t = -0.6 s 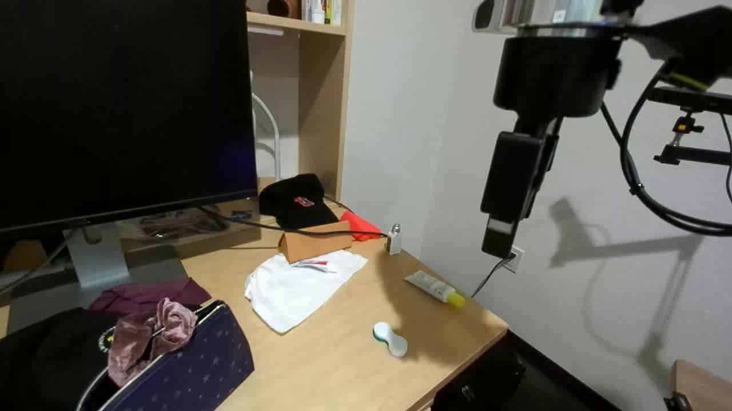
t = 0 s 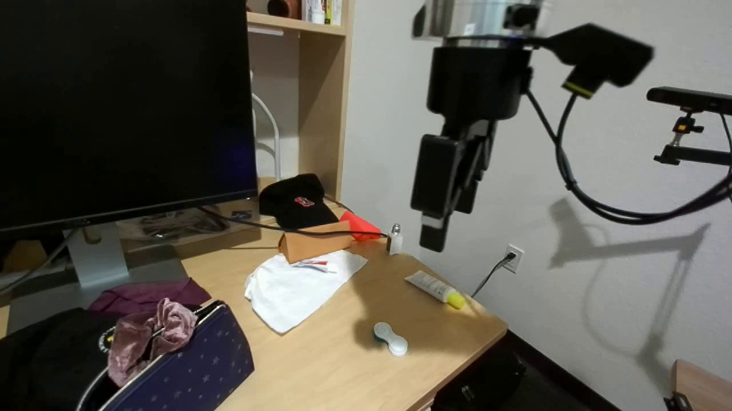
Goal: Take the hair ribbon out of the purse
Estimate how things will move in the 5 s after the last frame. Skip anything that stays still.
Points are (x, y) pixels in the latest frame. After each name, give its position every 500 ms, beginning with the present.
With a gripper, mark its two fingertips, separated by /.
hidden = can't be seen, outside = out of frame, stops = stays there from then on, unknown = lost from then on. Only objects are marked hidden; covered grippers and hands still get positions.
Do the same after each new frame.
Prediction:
gripper: (459, 211)/(431, 245) (326, 240)/(293, 285) (244, 255)/(202, 301) (233, 255)/(185, 298) (222, 262)/(165, 307) (200, 285)/(136, 336) (200, 287)/(152, 324) (185, 302)/(167, 317) (157, 293)/(151, 298) (166, 236)/(158, 240) (211, 257)/(171, 281)

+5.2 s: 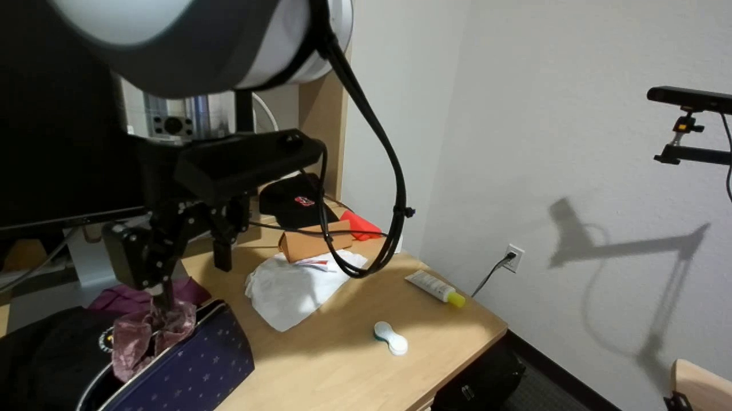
pink satin scrunchie: (152, 335) (152, 335) (153, 336) (154, 327) (155, 299) (185, 270) (259, 254) (281, 281) (272, 298) (279, 297) (287, 295)
gripper: (222, 269)/(169, 303) (228, 286)/(168, 332) (212, 301)/(164, 339) (194, 317)/(176, 333) (182, 308)/(176, 312) (203, 236)/(197, 239) (280, 241)/(275, 242) (294, 272)/(290, 273) (280, 286)/(276, 288) (295, 270)/(274, 274) (304, 263)/(258, 273)

